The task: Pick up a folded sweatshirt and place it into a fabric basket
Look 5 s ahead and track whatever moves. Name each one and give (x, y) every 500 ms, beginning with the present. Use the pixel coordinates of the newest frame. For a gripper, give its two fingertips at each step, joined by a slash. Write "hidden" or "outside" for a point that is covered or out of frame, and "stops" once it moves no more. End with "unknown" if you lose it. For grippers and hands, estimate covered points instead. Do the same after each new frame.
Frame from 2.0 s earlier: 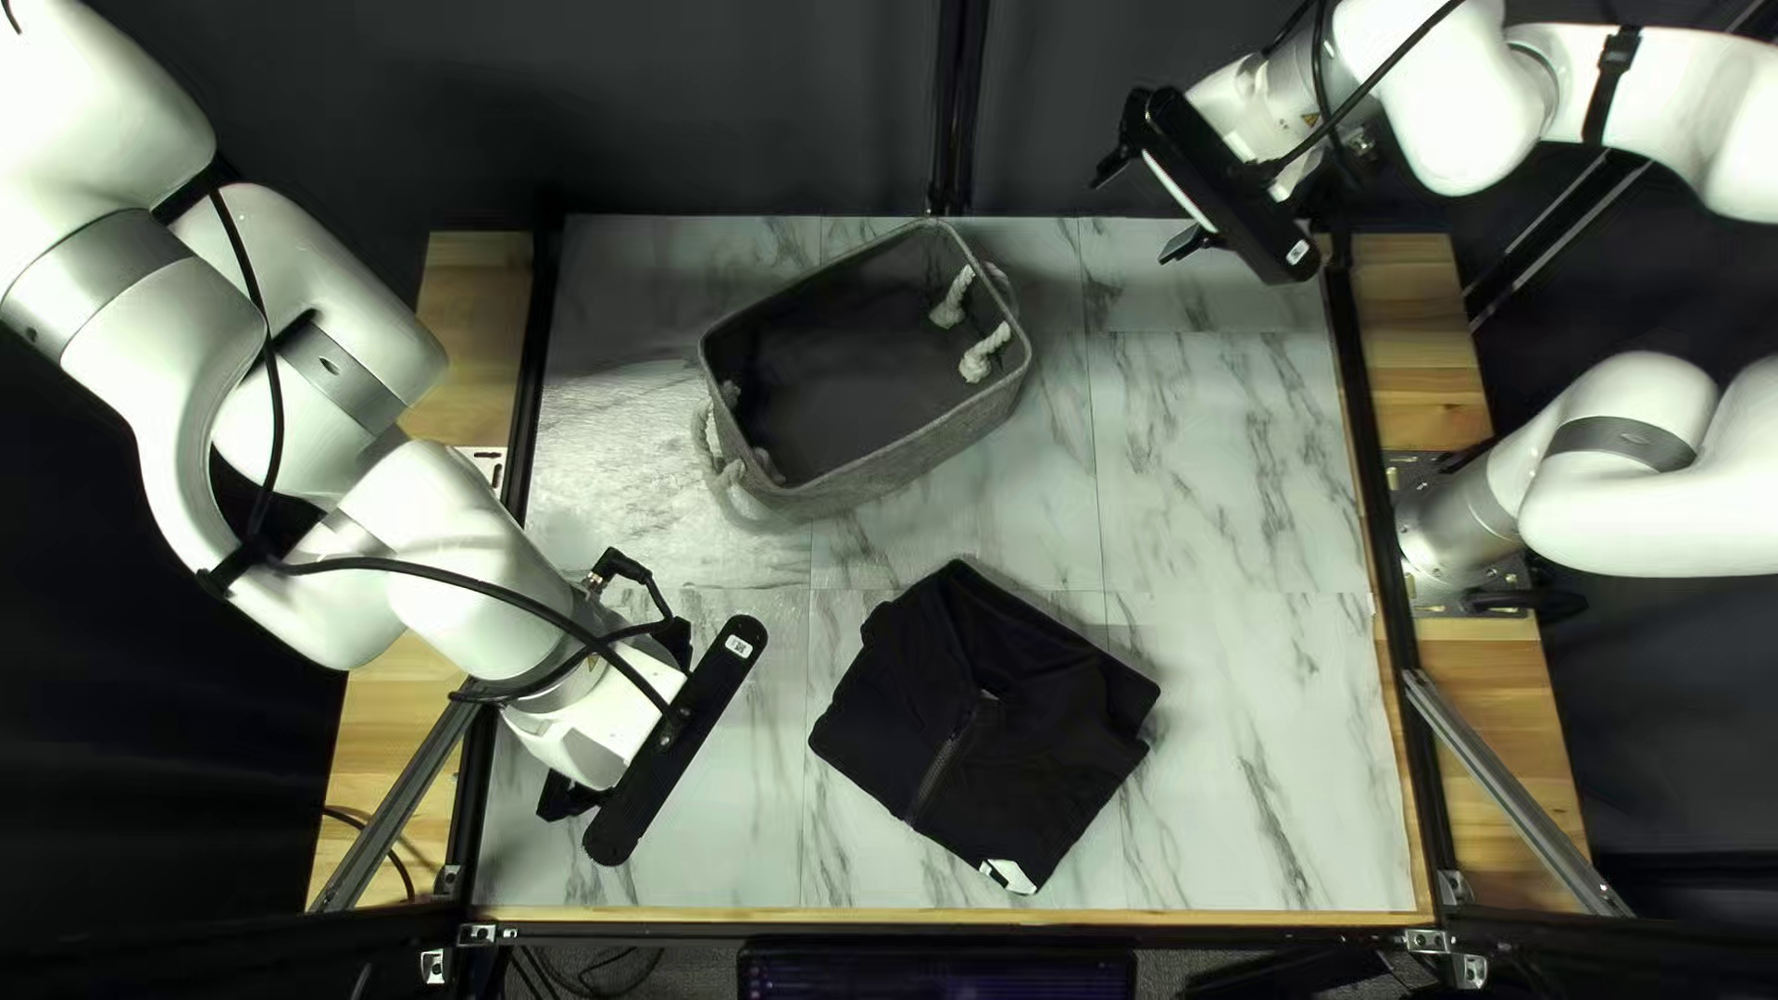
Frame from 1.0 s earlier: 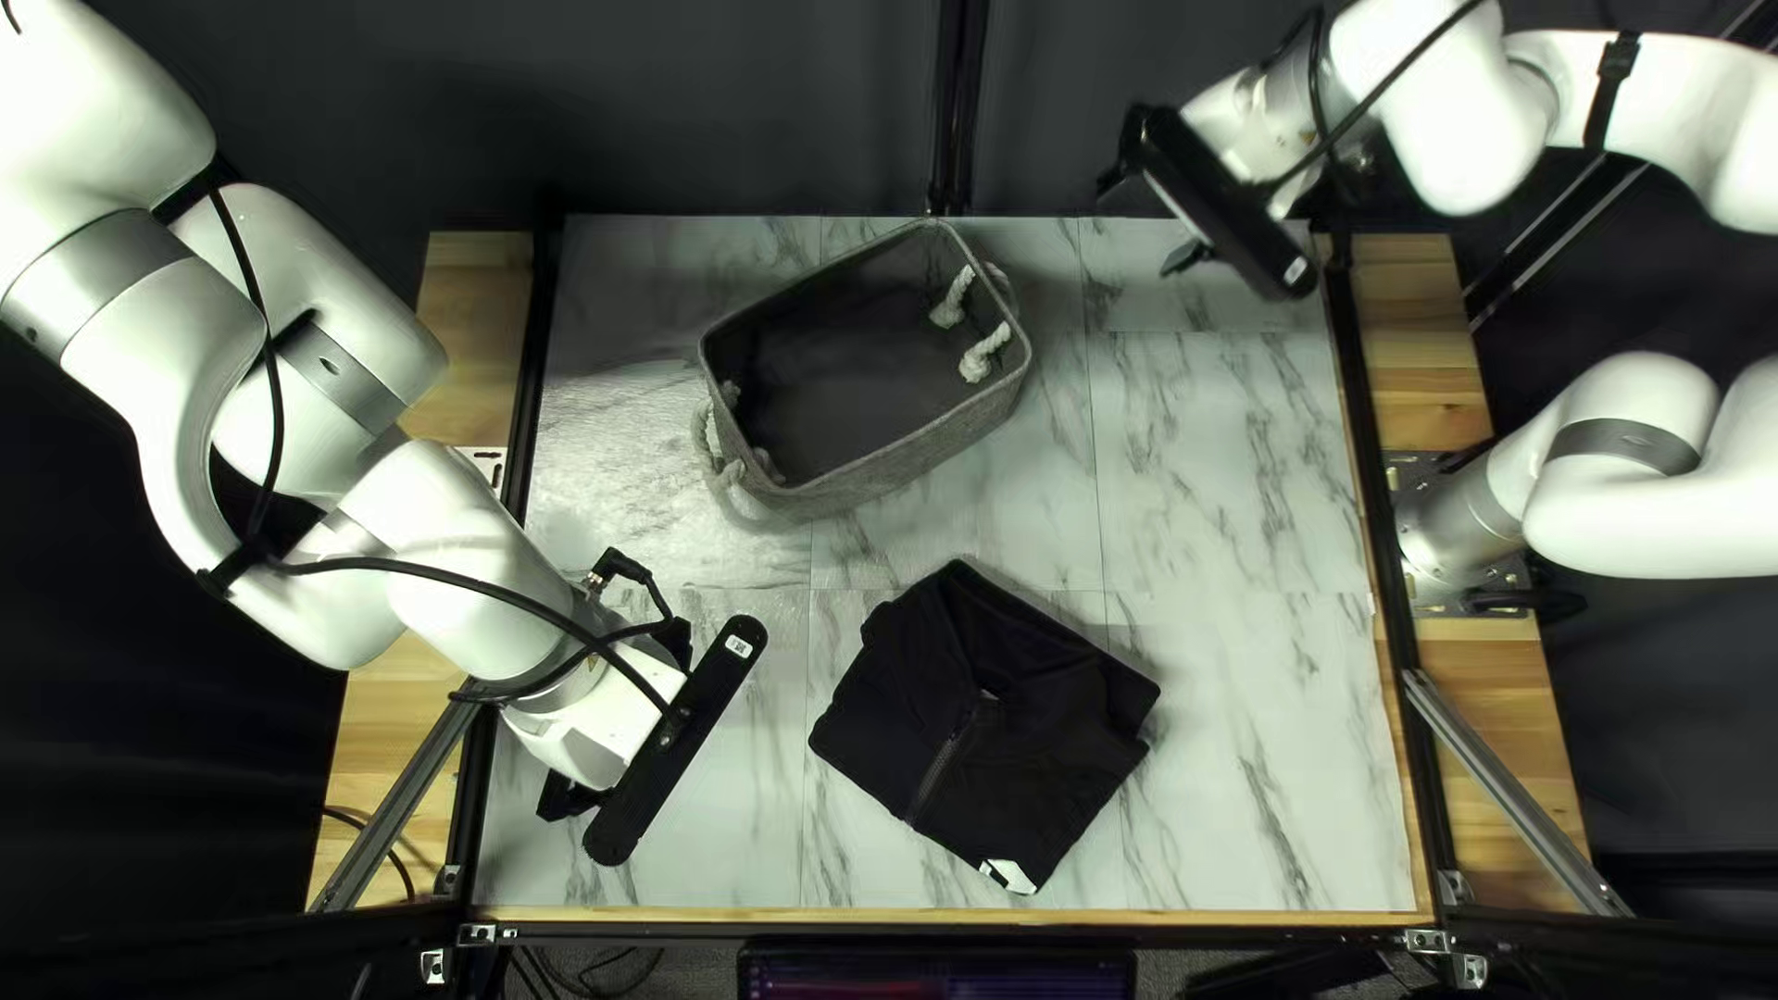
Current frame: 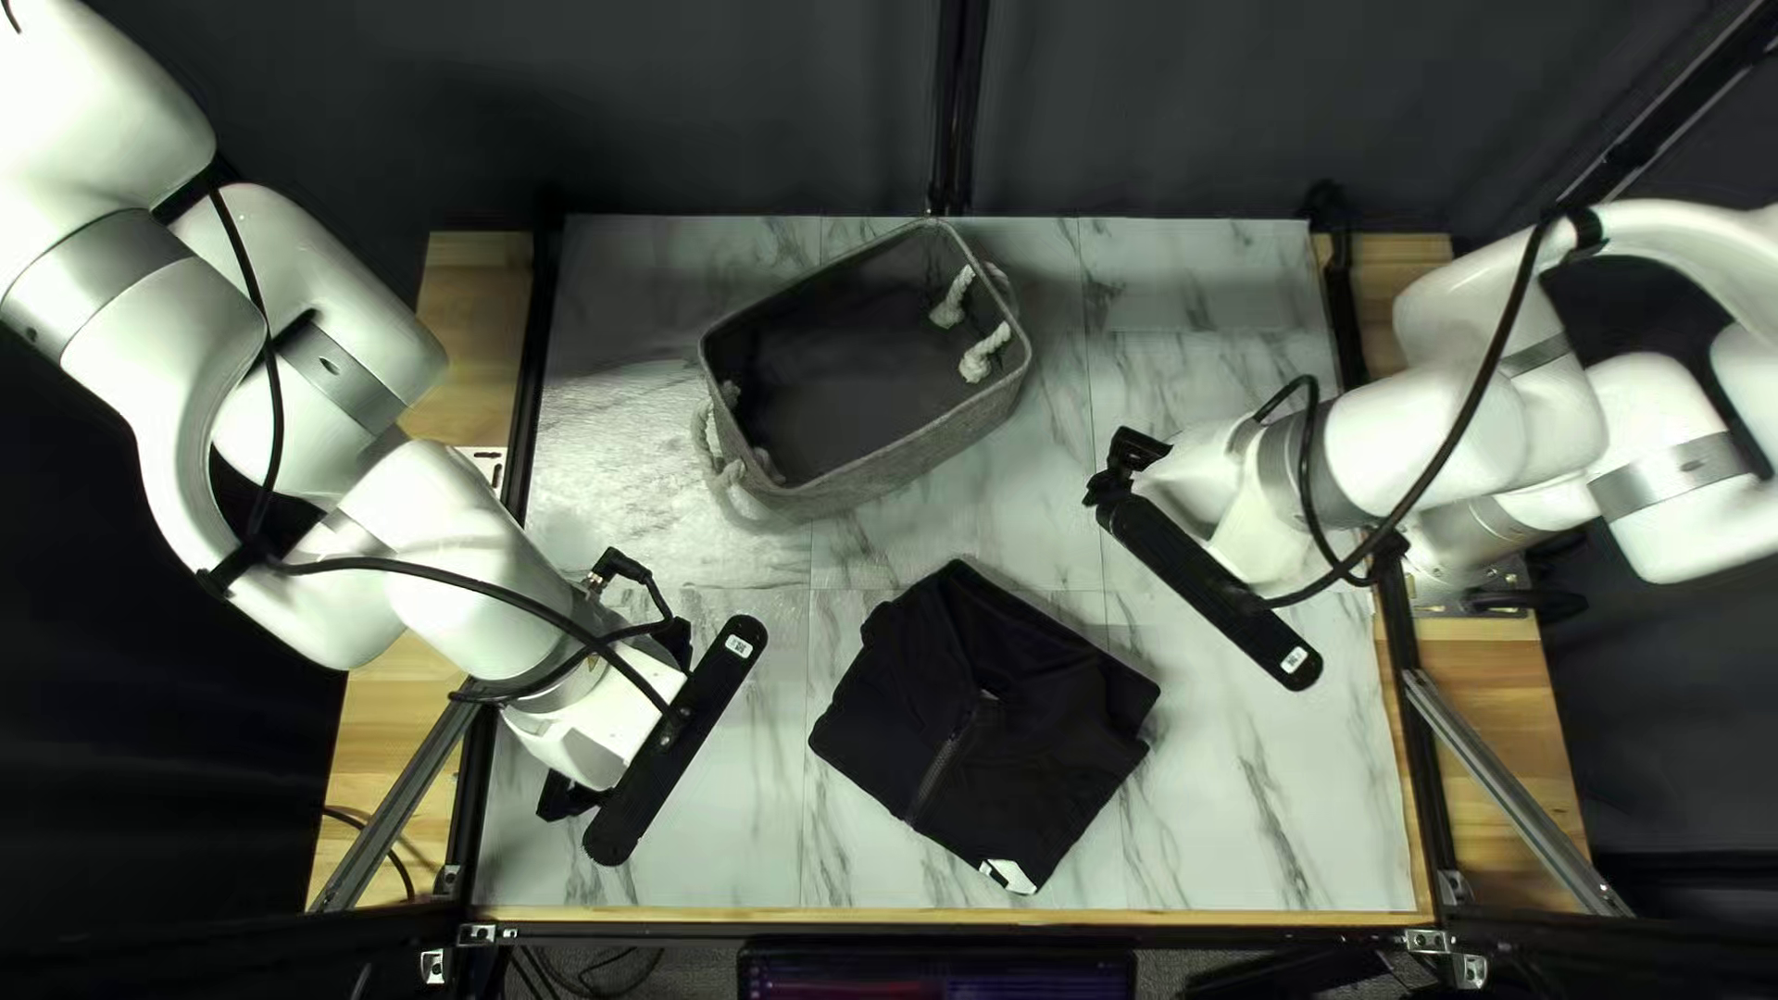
robot's left gripper: (683, 700)/(618, 798) (685, 648)/(622, 748) (776, 586)/(718, 677) (813, 596)/(754, 683) (832, 588)/(780, 671) (883, 569)/(842, 644) (859, 566)/(814, 640) (844, 570)/(799, 645) stops
robot's right gripper: (1174, 561)/(1097, 492) (1202, 635)/(1123, 574) (1221, 708)/(1143, 664) (1209, 712)/(1129, 680) (1199, 741)/(1121, 711) (1185, 771)/(1111, 746) (1174, 717)/(1105, 708) (1172, 687)/(1103, 688) (1157, 695)/(1088, 698) (1163, 696)/(1093, 700) (1110, 702)/(1110, 702)

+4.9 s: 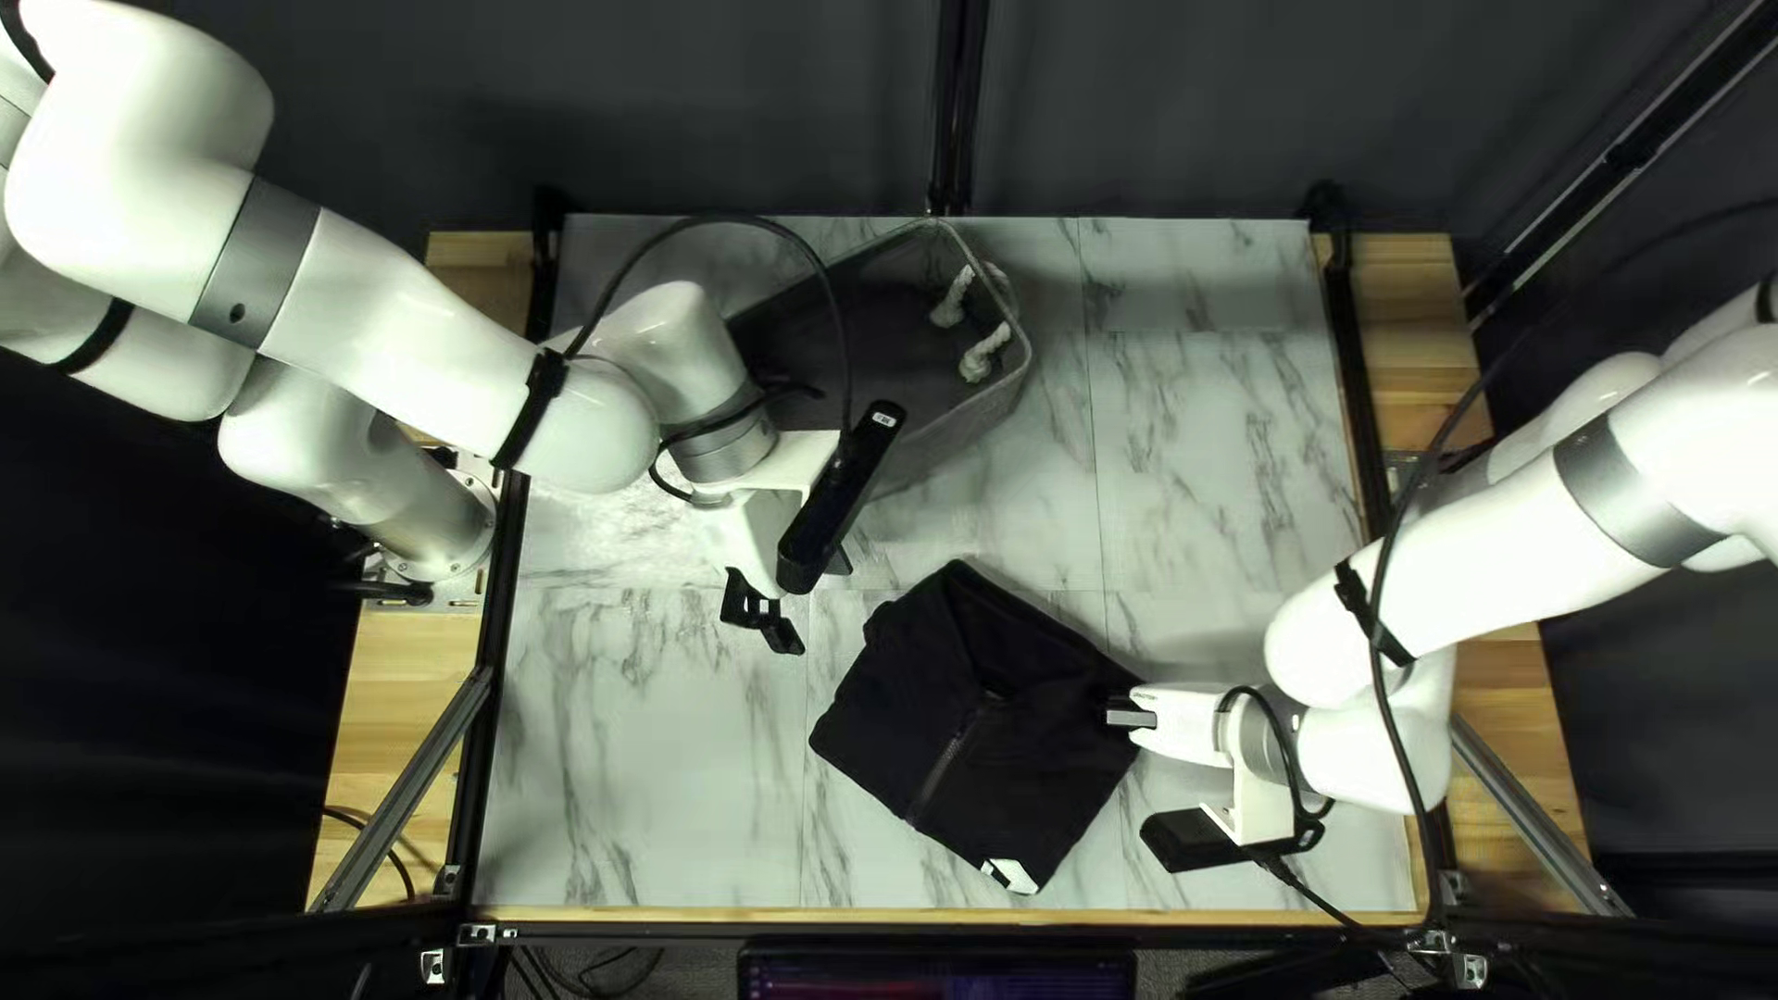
robot's right gripper: (1111, 700)/(1111, 700) (1118, 723)/(1118, 723) (1172, 721)/(1102, 731) (1186, 711)/(1117, 721) (1197, 716)/(1129, 733) (1194, 729)/(1129, 761) (1180, 734)/(1114, 774) (1170, 712)/(1103, 748) (1138, 718)/(1102, 738) (1111, 726)/(1111, 726) (1134, 728)/(1134, 728)

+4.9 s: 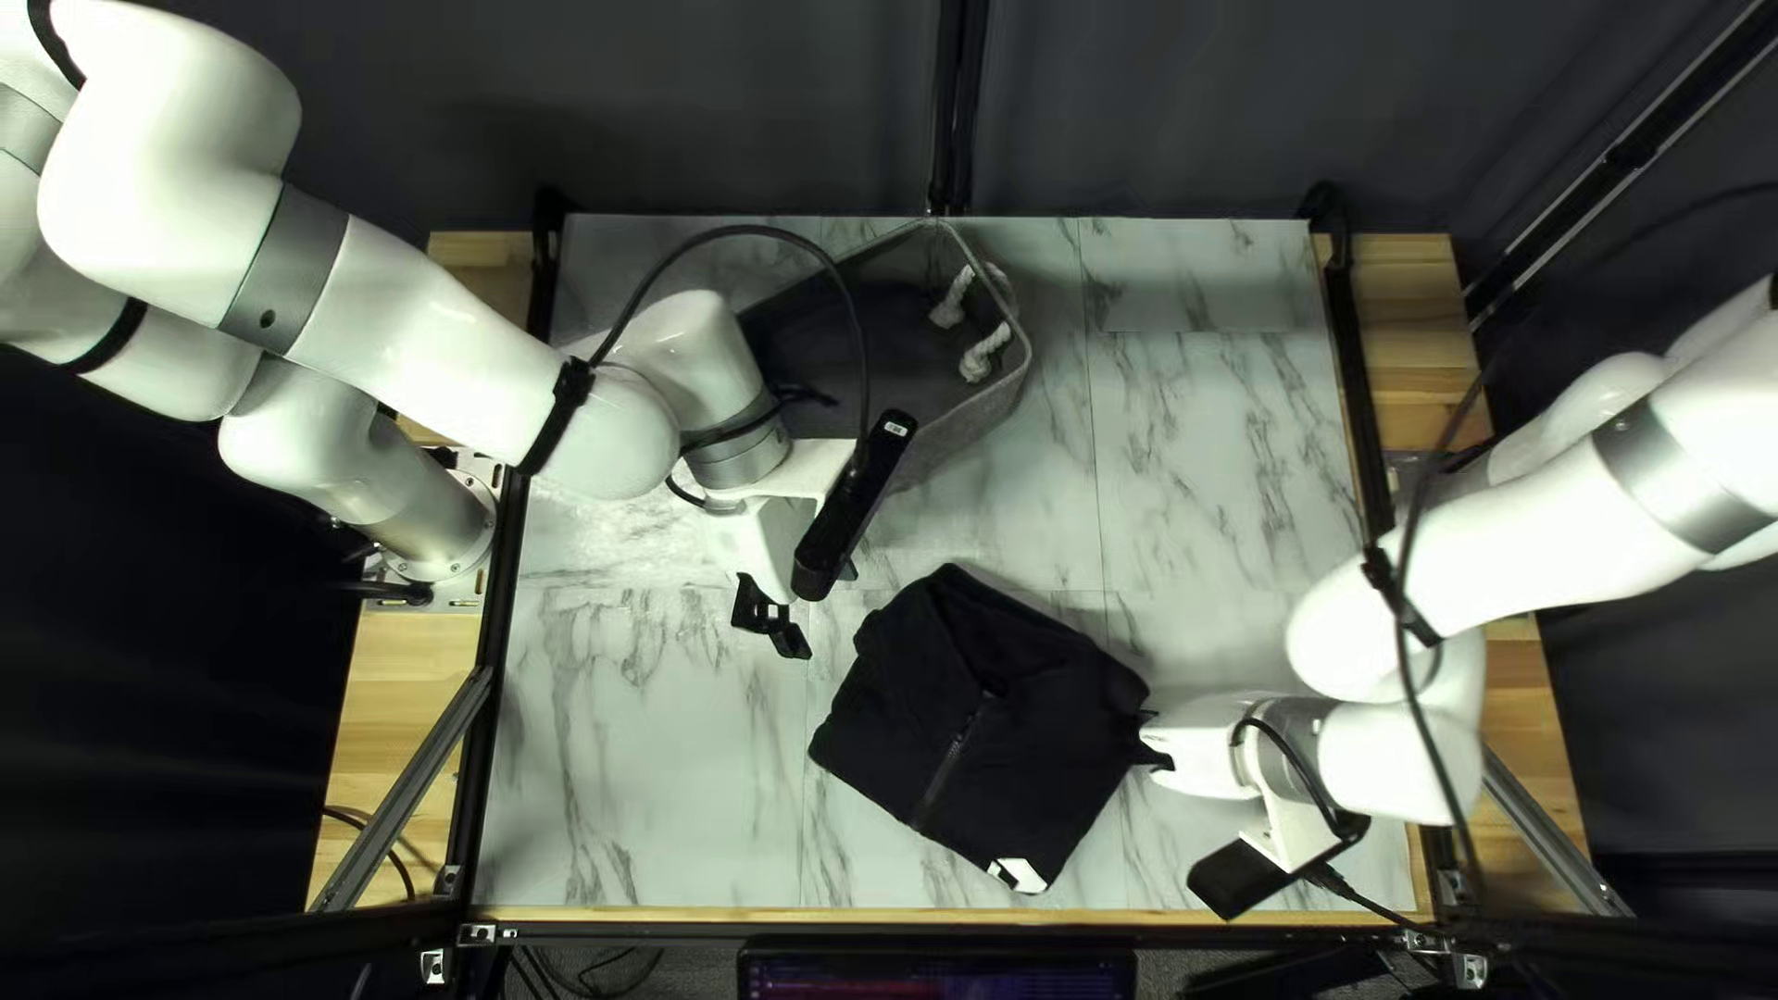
black folded sweatshirt: (981, 725) (996, 729) (1002, 732) (1000, 734) (1000, 736) (1000, 738) (1004, 741) (1008, 743) (1012, 737) (1006, 682) (991, 605)
robot's left gripper: (837, 574)/(794, 648) (850, 566)/(806, 640) (910, 558)/(883, 636) (919, 557)/(899, 638) (947, 560)/(937, 638) (954, 586)/(945, 664) (941, 642)/(941, 642) (940, 647)/(940, 647) (926, 634)/(926, 634) (925, 604)/(925, 604) (898, 542)/(898, 542)
robot's right gripper: (1125, 728)/(1125, 728) (1149, 733)/(1149, 733) (1146, 737)/(1146, 737) (1139, 747)/(1139, 747) (1139, 747)/(1139, 747) (1144, 744)/(1144, 744) (1148, 740)/(1148, 740) (1152, 737)/(1152, 737) (1160, 724)/(1160, 724) (1153, 681)/(1153, 681) (1116, 594)/(1116, 594)

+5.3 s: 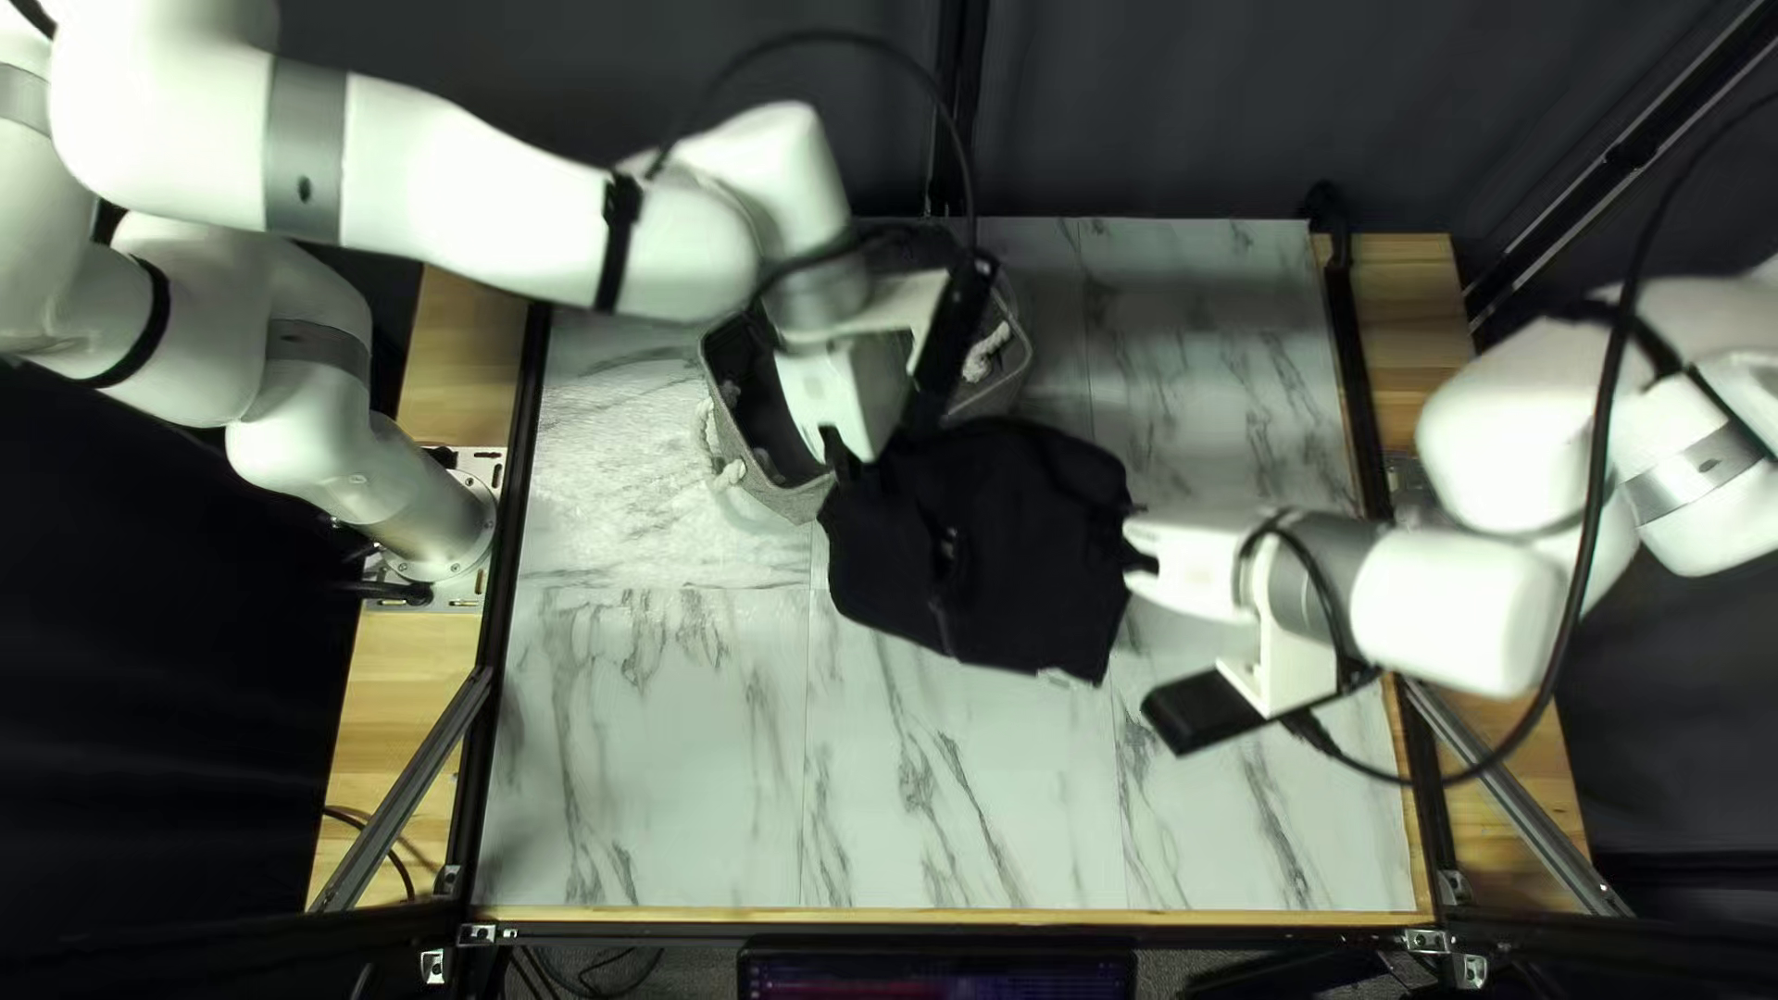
black folded sweatshirt: (975, 544) (929, 424) (878, 331) (859, 316) (862, 331) (863, 367) (867, 399) (870, 413) stops
gray fabric basket: (864, 375) (864, 375) (864, 375) (864, 375) (865, 379) (868, 394) (873, 417) (877, 431) stops
robot's left gripper: (885, 488)/(885, 488) (827, 379)/(827, 379) (782, 298)/(782, 298) (760, 287)/(760, 287) (765, 329)/(765, 329) (773, 376)/(773, 376) (777, 405)/(777, 405) (778, 368)/(749, 420) (762, 377)/(719, 441) (756, 511)/(681, 579) (718, 598)/(662, 699)
robot's right gripper: (1104, 519)/(1104, 519) (1066, 355)/(1066, 355) (1006, 241)/(1006, 241) (969, 216)/(969, 216) (959, 233)/(959, 233) (971, 282)/(971, 282) (964, 300)/(964, 300) (1017, 296)/(938, 297) (1082, 263)/(1001, 249) (1178, 272)/(1099, 215) (1230, 320)/(1158, 236)

